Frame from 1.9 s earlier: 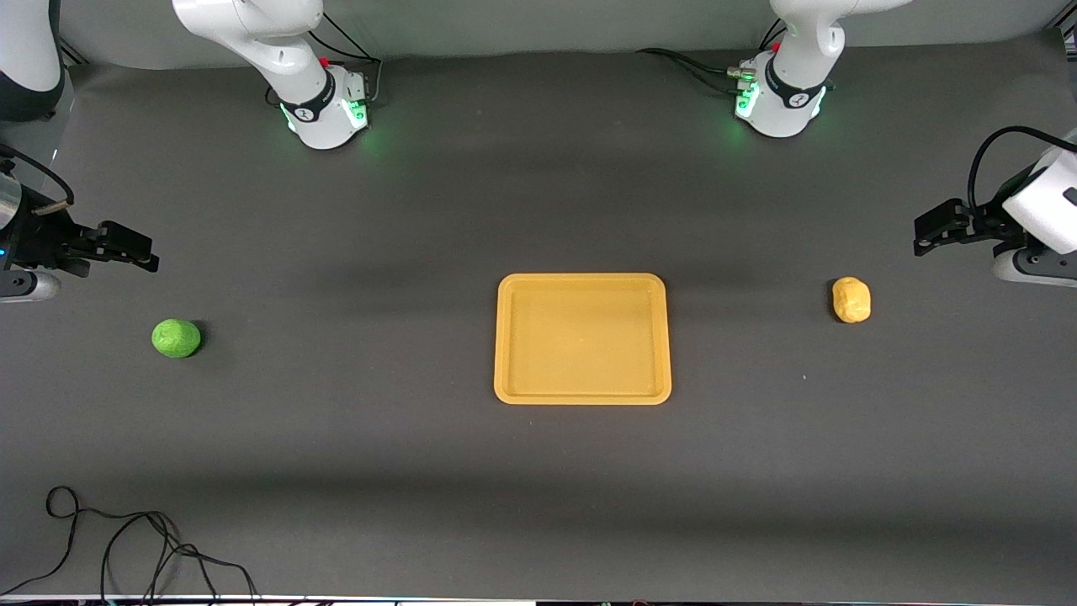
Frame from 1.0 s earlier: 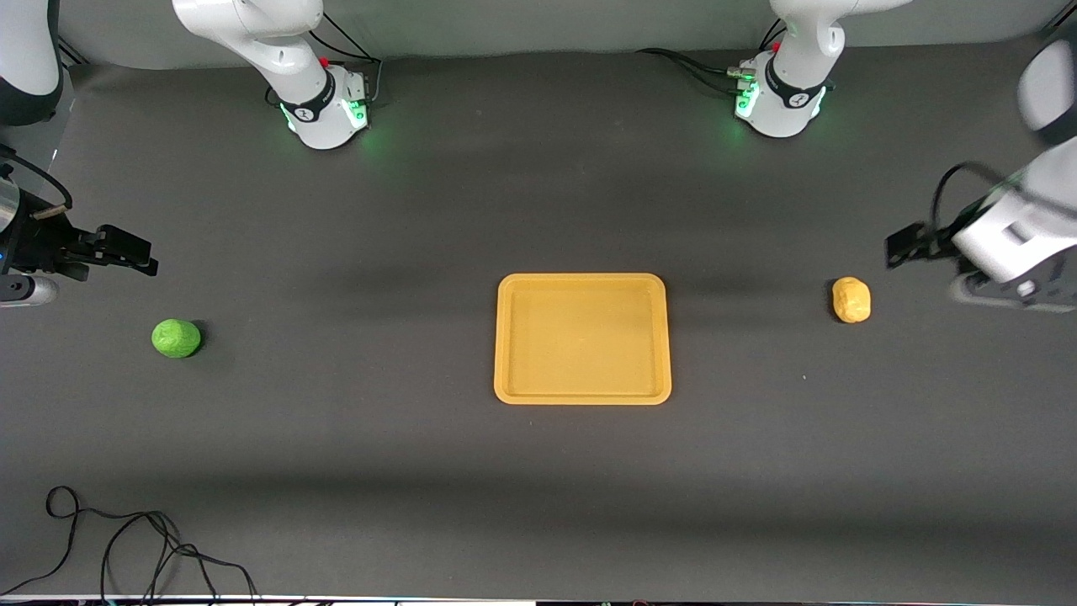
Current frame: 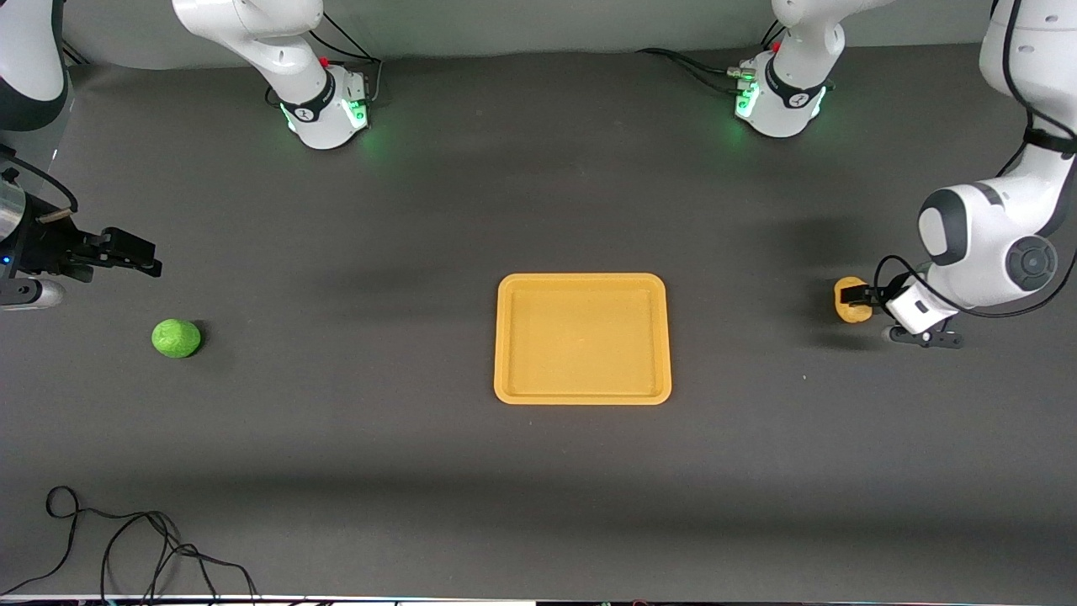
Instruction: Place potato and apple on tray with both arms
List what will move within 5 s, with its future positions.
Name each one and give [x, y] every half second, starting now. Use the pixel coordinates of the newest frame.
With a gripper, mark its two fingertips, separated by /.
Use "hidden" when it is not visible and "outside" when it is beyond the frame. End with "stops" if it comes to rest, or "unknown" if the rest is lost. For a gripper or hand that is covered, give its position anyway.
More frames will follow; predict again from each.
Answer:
yellow potato: [851, 300] [850, 296] [846, 293] [844, 292] [841, 291] [833, 290] [799, 296] hidden hidden hidden hidden
robot's left gripper: [848, 303]/[888, 308] [851, 304]/[867, 306] [856, 302]/[868, 303] [863, 295]/[877, 297] [839, 291]/[869, 296] [823, 286]/[850, 291] [799, 292]/[825, 293] [672, 309]/[700, 306] [622, 309]/[648, 306] [622, 320]/[648, 318] [626, 327]/[652, 325]
robot's right gripper: [94, 276]/[157, 271] [95, 276]/[158, 271] [95, 276]/[158, 271] [95, 276]/[158, 271] [95, 276]/[158, 271] [94, 276]/[157, 271] [87, 282]/[151, 278] outside/[47, 271] [55, 301]/[108, 294] [120, 340]/[164, 332] [151, 347]/[191, 339]

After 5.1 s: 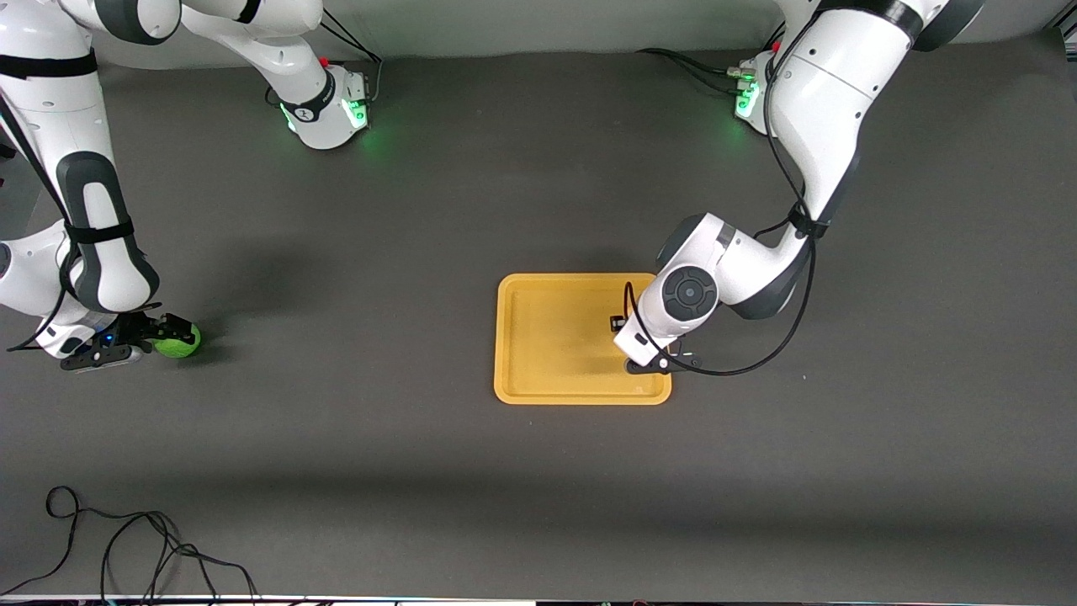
green apple: [175, 338] [147, 353] [43, 323] [255, 296] [458, 268] [570, 266] [571, 316] [564, 337] stops
robot's left gripper: [626, 329]/[655, 327] [629, 334]/[677, 329] [749, 326]/[810, 323] [915, 329]/[983, 334] [928, 242]/[1004, 248] [921, 230]/[994, 237] [923, 237]/[993, 244] [923, 246]/[992, 252] [920, 255]/[986, 260] [898, 258]/[963, 266] [938, 246]/[1012, 253]
robot's right gripper: [151, 347]/[191, 340] [130, 366]/[160, 357] [20, 338]/[62, 324] [188, 338]/[231, 328] [448, 273]/[489, 273] [546, 270]/[583, 273] [547, 327]/[580, 330] [545, 340]/[576, 344] [542, 337]/[588, 342] [482, 285]/[540, 295] [303, 261]/[368, 267]

